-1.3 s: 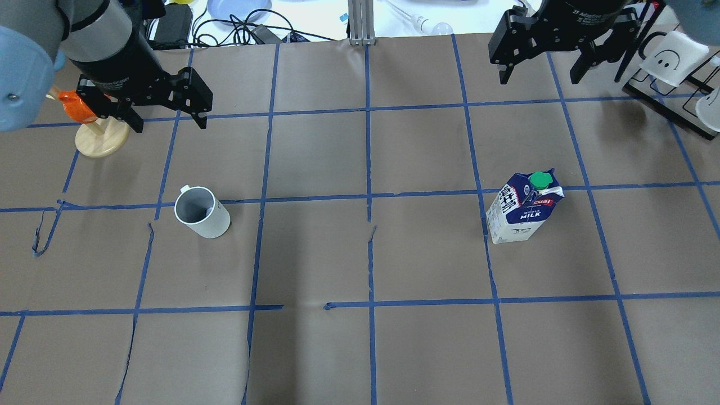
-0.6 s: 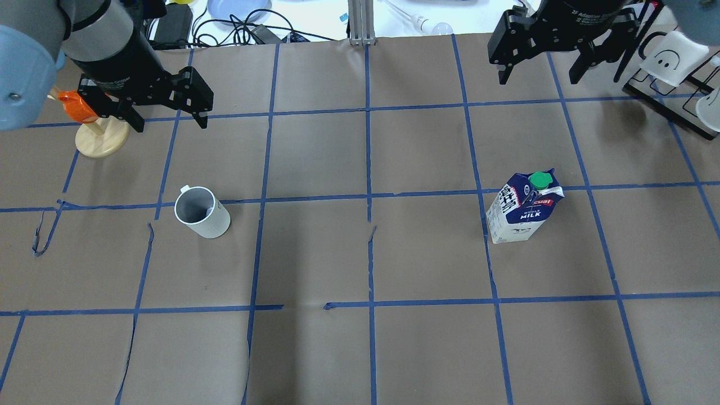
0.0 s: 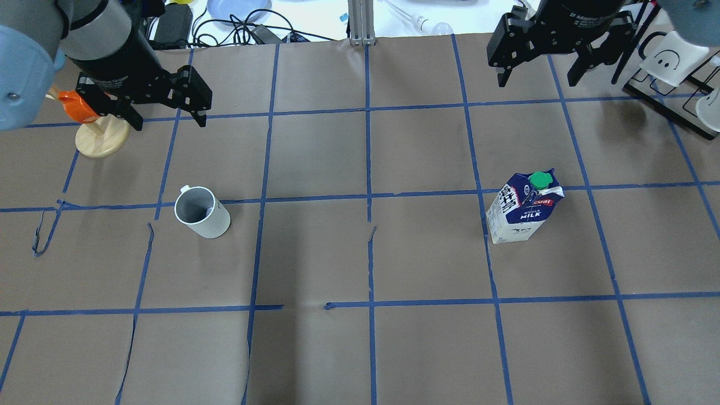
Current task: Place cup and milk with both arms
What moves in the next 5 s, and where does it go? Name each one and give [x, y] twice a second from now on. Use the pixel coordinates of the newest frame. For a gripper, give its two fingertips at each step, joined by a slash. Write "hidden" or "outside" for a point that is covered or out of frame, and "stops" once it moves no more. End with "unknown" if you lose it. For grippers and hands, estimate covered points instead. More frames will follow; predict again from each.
white mug: [202, 211] [202, 211] [202, 211] [202, 211] [202, 211] [202, 211] [202, 211] [204, 211] [222, 199] [273, 184] [341, 192]
blue and white milk carton: [523, 207] [523, 207] [523, 207] [523, 207] [523, 207] [523, 207] [523, 207] [523, 207] [524, 199] [516, 187] [494, 183]
robot's left gripper: [144, 126]/[201, 122] [143, 127]/[201, 123] [141, 127]/[199, 123] [138, 127]/[196, 123] [120, 142]/[174, 142] [143, 186]/[188, 184] [158, 204]/[198, 202] [174, 211]/[197, 210] [189, 203]/[191, 203] [252, 177]/[254, 177] [321, 194]/[323, 194]
robot's right gripper: [503, 82]/[567, 82] [501, 94]/[565, 94] [500, 95]/[563, 95] [500, 95]/[563, 95] [501, 113]/[562, 109] [516, 157]/[567, 149] [511, 194]/[558, 187] [514, 199]/[552, 193] [524, 188]/[546, 185] [521, 173]/[544, 171] [493, 170]/[515, 170]

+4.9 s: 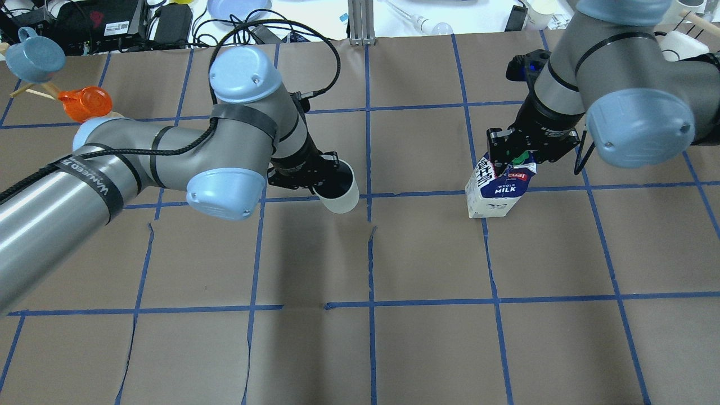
white mug: [335, 187] [355, 204] stops
blue and white milk carton: [499, 183] [476, 181] [450, 178] [431, 173] [421, 180] [412, 186] [406, 189] stops
robot's left gripper: [312, 187]/[313, 187] [336, 205]/[338, 204] [340, 207]/[342, 206] [324, 191]/[346, 185] [260, 171]/[303, 163] [196, 139]/[245, 137] [161, 99]/[218, 98] [155, 110]/[213, 110] [132, 107]/[193, 107] stops
robot's right gripper: [501, 171]/[523, 170] [474, 168]/[497, 168] [444, 164]/[467, 165] [425, 160]/[448, 161] [406, 168]/[428, 168] [397, 175]/[419, 175] [391, 174]/[430, 174] [405, 113]/[457, 114] [466, 79]/[526, 77] [500, 103]/[567, 97] [504, 120]/[572, 113]

